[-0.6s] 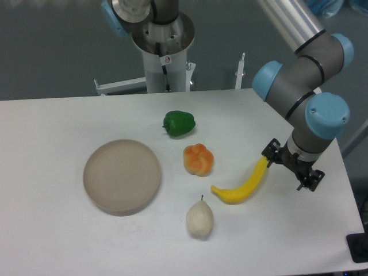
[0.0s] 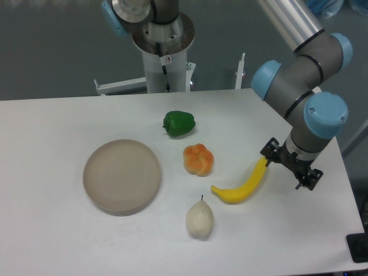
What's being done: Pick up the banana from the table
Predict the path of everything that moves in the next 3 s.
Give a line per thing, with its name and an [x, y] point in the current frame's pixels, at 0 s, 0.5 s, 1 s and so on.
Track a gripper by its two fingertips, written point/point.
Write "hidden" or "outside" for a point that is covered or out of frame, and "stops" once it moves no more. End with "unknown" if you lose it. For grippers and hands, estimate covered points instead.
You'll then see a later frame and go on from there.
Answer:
yellow banana: [244, 186] [244, 186] [244, 186] [244, 186] [244, 186] [240, 188] [252, 185]
gripper: [297, 186]/[270, 166] [269, 190]/[242, 170] [267, 196]/[240, 177] [258, 199]/[233, 180] [249, 201]/[225, 182] [243, 199]/[234, 192] [257, 198]/[249, 193]

